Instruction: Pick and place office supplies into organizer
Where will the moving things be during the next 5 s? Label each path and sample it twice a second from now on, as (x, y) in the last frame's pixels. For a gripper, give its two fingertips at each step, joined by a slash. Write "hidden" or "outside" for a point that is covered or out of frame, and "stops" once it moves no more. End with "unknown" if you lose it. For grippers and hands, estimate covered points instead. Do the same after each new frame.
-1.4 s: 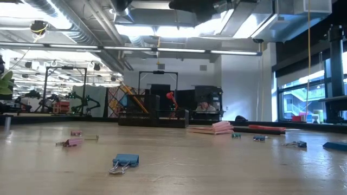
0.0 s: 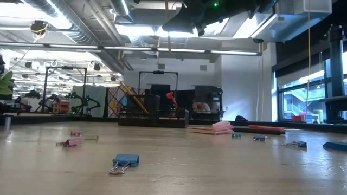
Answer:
yellow pencil: (168, 26) (168, 26) (168, 26) (166, 27) (157, 32) (154, 41) (148, 55) (142, 71) (137, 84) (136, 91) (138, 100)
robot's left gripper: outside outside outside outside (159, 4)/(159, 4) (152, 17)/(152, 17) (145, 36)/(146, 36) (139, 51)/(139, 51) (132, 66)/(133, 66) (131, 69)/(132, 68) (132, 64)/(134, 62)
robot's right gripper: (163, 29)/(164, 30) (163, 29)/(164, 30) (163, 29)/(164, 30) (162, 28)/(165, 31) (169, 50)/(175, 54) (171, 53)/(177, 58) (171, 53)/(177, 58) (171, 53)/(177, 58) (171, 53)/(177, 58) (171, 53)/(177, 58) (175, 59)/(181, 64)

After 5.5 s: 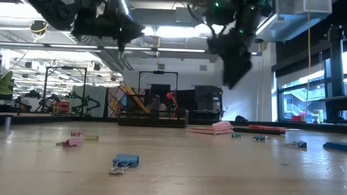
black pen: (256, 131) (256, 131) (256, 131) (256, 131) (256, 131) (256, 131) (253, 122) (222, 86) (191, 51) (180, 28) (179, 14)
robot's left gripper: (146, 32)/(145, 28) (153, 15)/(152, 10) (155, 12)/(154, 7) (156, 10)/(155, 5) (156, 10)/(155, 5) (156, 10)/(155, 5) (156, 10)/(155, 5) outside (151, 9)/(152, 13) (154, 13)/(153, 19) (155, 11)/(154, 17)
robot's right gripper: (226, 87)/(232, 90) (271, 114)/(274, 116) (271, 128)/(272, 128) (274, 135)/(274, 134) (277, 139)/(277, 138) (277, 139)/(277, 138) (271, 125)/(271, 125) (236, 85)/(236, 86) (185, 38)/(186, 41) (178, 32)/(179, 35) (172, 19)/(173, 23)

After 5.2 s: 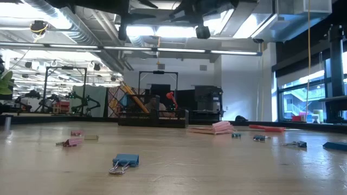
black pen: (178, 9) (175, 8) (172, 6) (166, 7) (162, 9) (160, 10) (149, 11) (146, 30) (137, 46) (140, 62) (144, 79)
robot's left gripper: (158, 10)/(156, 16) (165, 8)/(164, 16) (165, 9)/(164, 17) (164, 11)/(163, 19) (163, 17)/(162, 19) (163, 18)/(162, 20) (153, 9)/(154, 10) (149, 29)/(150, 28) (138, 43)/(139, 42) (143, 59)/(144, 58) (146, 75)/(146, 74)
robot's right gripper: (170, 16)/(171, 20) (169, 14)/(170, 18) (166, 9)/(168, 13) (161, 12)/(163, 16) (161, 12)/(163, 16) (161, 6)/(164, 20) (173, 15)/(177, 36) (183, 41)/(189, 53) (186, 56)/(192, 65) (196, 56)/(202, 68) (196, 56)/(201, 68)

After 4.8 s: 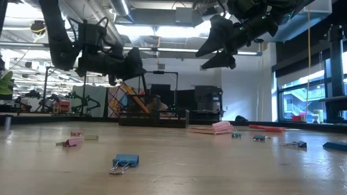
robot's left gripper: (145, 73)/(146, 72) (146, 75)/(147, 75) (147, 75)/(148, 74) (149, 74)/(149, 74) (149, 74)/(150, 74) (149, 74)/(150, 74) (150, 71)/(151, 71) stops
robot's right gripper: (196, 56)/(201, 68) (196, 56)/(201, 68) (194, 53)/(200, 65) (177, 47)/(184, 58) (156, 36)/(162, 44) (140, 49)/(146, 54) (140, 49)/(145, 53) (141, 50)/(146, 55) (141, 52)/(144, 55) (142, 56)/(143, 57) (143, 57)/(144, 58)

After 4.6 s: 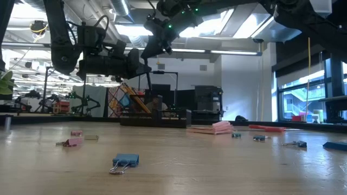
black pen: (148, 74) (148, 74) (148, 74) (149, 75) (149, 82) (149, 89) (149, 96) (144, 100) (141, 101) stops
robot's left gripper: (150, 70)/(151, 69) (150, 70)/(152, 68) (148, 71)/(152, 69) (128, 68)/(131, 64) (123, 45)/(124, 40) stops
robot's right gripper: (142, 57)/(143, 57) (143, 57)/(144, 58) (144, 58)/(145, 58) (144, 58)/(145, 58) (145, 59)/(146, 59) (143, 72)/(144, 73) (143, 81)/(144, 82) (143, 81)/(145, 82) (153, 68)/(155, 69) (194, 37)/(194, 39) (224, 43)/(223, 45)

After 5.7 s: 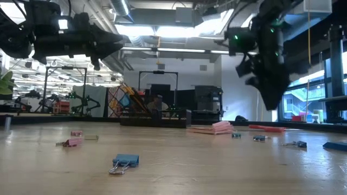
red-handled scissors: (272, 128) (272, 128) (272, 129) (272, 129) (273, 129) (278, 130) (272, 121) (225, 74) (196, 35) (182, 18) (175, 21)
robot's left gripper: (123, 45)/(123, 39) (123, 47)/(123, 40) (123, 48)/(123, 41) (123, 51)/(124, 44) (123, 51)/(124, 44) (123, 51)/(124, 44) (123, 51)/(124, 44) (123, 50)/(124, 44) (130, 33)/(129, 26) (143, 10)/outside (157, 11)/(153, 1)
robot's right gripper: (273, 112)/(269, 112) (274, 118)/(266, 116) (272, 118)/(257, 115) (273, 127)/(256, 123) (277, 133)/(260, 129) (275, 133)/(266, 131) (271, 132)/(265, 130) (209, 73)/(208, 72) outside/(178, 4) (171, 2)/(167, 7) outside/(165, 5)

